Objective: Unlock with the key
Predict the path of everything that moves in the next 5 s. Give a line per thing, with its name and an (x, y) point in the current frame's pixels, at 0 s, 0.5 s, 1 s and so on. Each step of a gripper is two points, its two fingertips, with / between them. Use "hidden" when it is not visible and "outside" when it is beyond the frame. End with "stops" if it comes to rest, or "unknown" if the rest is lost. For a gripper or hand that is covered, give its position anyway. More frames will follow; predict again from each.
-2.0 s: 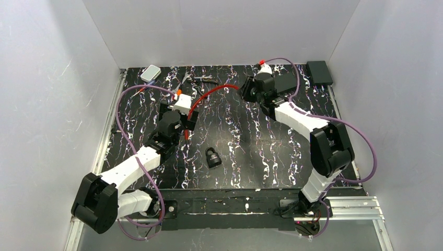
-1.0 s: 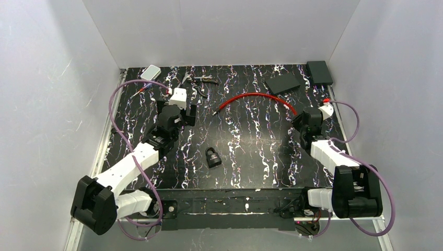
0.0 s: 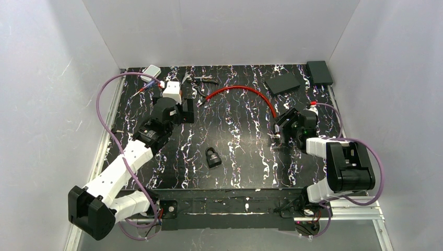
left gripper: (191, 122)/(156, 108) (188, 123)/(150, 109) (179, 125)/(138, 114) (159, 122)/(113, 125) (176, 118)/(138, 112) (142, 106)/(123, 101) (125, 103)/(114, 97) (118, 106)/(110, 100) (123, 104)/(113, 100) (133, 99)/(122, 97) (134, 101)/(125, 99)
right gripper: (282, 137)/(276, 121) (291, 125)/(281, 115) (287, 128)/(278, 120) (261, 133)/(254, 124) (254, 139)/(247, 130) (248, 143)/(242, 135) (245, 148)/(238, 141) (244, 150)/(237, 143) (244, 152)/(237, 145) (246, 154)/(237, 147) (248, 159)/(239, 152)

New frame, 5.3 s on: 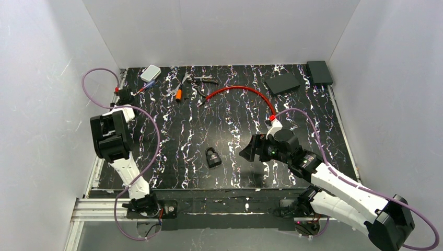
left gripper: (134, 101)/(126, 100) (129, 106)/(122, 103) (131, 106)/(124, 104) (136, 105)/(128, 103) (138, 104)/(130, 102) (138, 105)/(130, 103) (145, 108)/(137, 103) (147, 106)/(136, 100) (138, 104)/(126, 98) (126, 107)/(114, 101) (128, 108)/(117, 102)
right gripper: (250, 161)/(240, 154) (250, 161)/(240, 154) (250, 162)/(239, 155) (250, 162)/(239, 155) (250, 162)/(240, 155) (252, 162)/(241, 155) (253, 163)/(243, 154) (256, 164)/(246, 155) (258, 165)/(248, 155) stops

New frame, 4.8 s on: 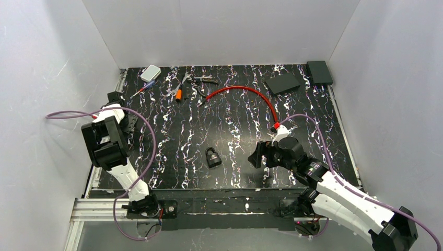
left gripper: (127, 110)/(116, 103) (130, 106)/(120, 101) (133, 104)/(124, 100) (140, 106)/(131, 101) (159, 110)/(152, 106) (184, 120)/(177, 118) (196, 133)/(187, 131) (189, 136)/(174, 129) (182, 137)/(152, 121) (180, 136)/(148, 119) (180, 136)/(147, 119)
right gripper: (257, 168)/(248, 159) (255, 167)/(247, 159) (254, 167)/(246, 159) (255, 167)/(246, 159) (257, 168)/(248, 159) (258, 169)/(249, 160) (255, 167)/(247, 159) (243, 164)/(236, 157) (221, 169)/(213, 161) (217, 166)/(207, 161) (216, 164)/(206, 161)

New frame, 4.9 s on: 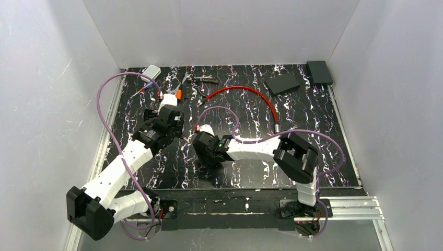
black padlock: hidden hidden (217, 142) (215, 146) (218, 146) (220, 146) (221, 143) (222, 136) (235, 133) hidden hidden
left gripper: (180, 136)/(147, 119) (180, 136)/(147, 119) (181, 134)/(150, 121) (198, 129)/(190, 137) (215, 132)/(211, 136) (220, 135)/(218, 137) (221, 130)/(220, 132) (221, 124)/(220, 126) (213, 114)/(210, 118) (198, 109)/(189, 116) (183, 126)/(169, 128)
right gripper: (216, 164)/(206, 161) (216, 161)/(207, 157) (217, 150)/(212, 143) (217, 155)/(211, 148) (220, 155)/(215, 147) (221, 155)/(216, 146) (223, 150)/(219, 142) (220, 148)/(221, 139) (234, 146)/(232, 139) (248, 146)/(244, 140) (244, 144)/(237, 136)

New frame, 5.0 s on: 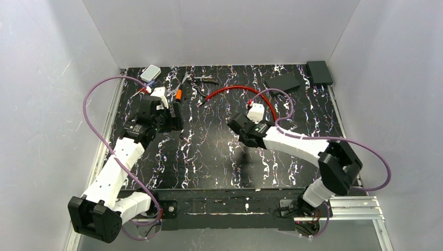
left gripper: (181, 128)/(167, 129) (180, 130)/(164, 131) (176, 130)/(160, 132) (172, 130)/(156, 132) (167, 130)/(152, 133) stops
right gripper: (244, 144)/(237, 135) (244, 148)/(237, 140) (234, 144)/(227, 136) (224, 139)/(217, 131) (209, 137)/(202, 129) (184, 141)/(176, 133) (184, 145)/(176, 137) (186, 144)/(178, 138) (187, 144)/(180, 138) (187, 145)/(179, 136) (184, 147)/(173, 135)

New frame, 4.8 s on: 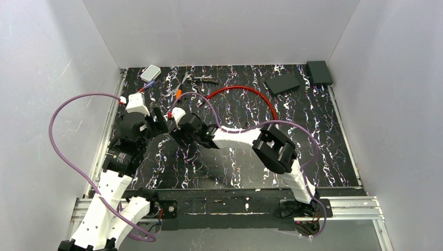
left gripper: (167, 131)/(152, 135) (165, 130)/(150, 134) (165, 130)/(150, 134) (167, 130)/(152, 133) (171, 130)/(157, 133) (201, 126)/(188, 134) (211, 125)/(207, 128) (220, 130)/(218, 132) (222, 129)/(220, 132) stops
right gripper: (184, 147)/(172, 135) (185, 147)/(174, 137) (185, 144)/(178, 139) (187, 144)/(182, 139) (194, 143)/(190, 140) (216, 133)/(213, 129) (222, 134)/(221, 130) stops

